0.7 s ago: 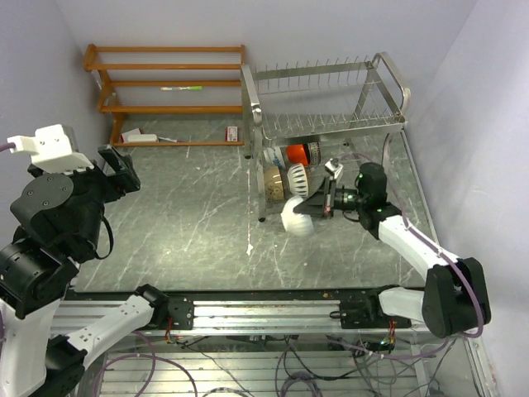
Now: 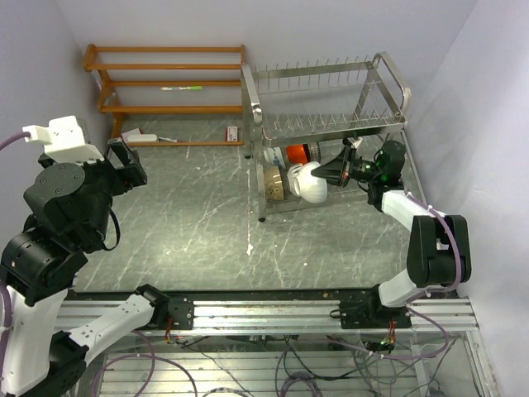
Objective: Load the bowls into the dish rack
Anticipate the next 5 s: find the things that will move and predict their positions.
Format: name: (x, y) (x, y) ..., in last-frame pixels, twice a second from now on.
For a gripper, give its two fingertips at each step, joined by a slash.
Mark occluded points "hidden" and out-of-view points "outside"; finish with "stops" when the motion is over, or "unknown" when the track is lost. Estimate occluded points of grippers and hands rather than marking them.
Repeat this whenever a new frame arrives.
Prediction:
plain white bowl: (312, 183) (317, 171) (319, 166) (321, 168) (322, 173) (323, 175) (324, 174) (327, 173) stops
tan patterned bowl: (274, 183) (274, 183) (274, 183) (274, 183) (277, 182) (277, 182) (277, 182) (281, 182) stops
left gripper: (116, 140)/(98, 156) (120, 138)/(102, 154) (122, 137)/(104, 153) (123, 137)/(105, 153) (132, 133)/(114, 149) (129, 135)/(111, 151) (126, 137)/(107, 153) (124, 139)/(106, 155) (120, 143)/(102, 158) stops
right gripper: (311, 172)/(313, 175) (319, 160)/(320, 164) (323, 155)/(324, 159) (324, 157)/(326, 161) (326, 161)/(327, 166) (325, 162)/(328, 170) (325, 161)/(331, 175) (325, 161)/(334, 176) (323, 163)/(338, 177) (320, 161)/(339, 172) (321, 172)/(344, 180)

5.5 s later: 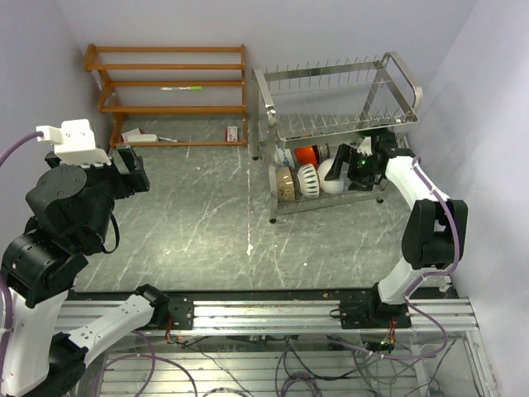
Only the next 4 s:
left gripper: (122, 146)/(104, 160) (120, 150)/(101, 165) (121, 153)/(102, 167) (122, 153)/(103, 167) (127, 151)/(108, 165) (135, 149)/(116, 161) (142, 148)/(122, 158) (163, 145)/(143, 153) (174, 146)/(154, 152)
right gripper: (324, 179)/(348, 189) (327, 188)/(351, 195) (331, 190)/(357, 195) (330, 191)/(355, 195) (321, 189)/(343, 197) (319, 196)/(338, 203) (318, 209)/(336, 217) (325, 216)/(346, 224) (332, 215)/(357, 223)

